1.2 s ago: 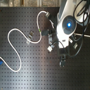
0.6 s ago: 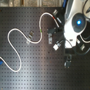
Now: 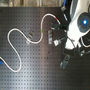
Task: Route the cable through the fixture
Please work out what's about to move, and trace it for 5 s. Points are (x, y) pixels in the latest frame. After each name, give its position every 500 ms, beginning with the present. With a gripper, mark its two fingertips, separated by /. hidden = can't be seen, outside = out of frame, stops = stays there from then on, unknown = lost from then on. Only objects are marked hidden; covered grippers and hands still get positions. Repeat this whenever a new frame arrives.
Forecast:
robot's right gripper: (68, 34)/(69, 33) (69, 35)/(69, 34) (69, 34)/(70, 33) (68, 33)/(68, 33) (64, 34)/(65, 34) (66, 34)/(67, 34) (69, 33)/(69, 33) (65, 34)/(66, 33) (64, 35)/(64, 34) (65, 37)/(65, 36) (67, 38)/(67, 37)

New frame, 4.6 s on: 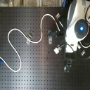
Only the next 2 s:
robot's right gripper: (66, 37)/(66, 36) (67, 38)/(67, 37) (67, 38)/(67, 37) (66, 37)/(66, 36) (63, 38)/(63, 37)

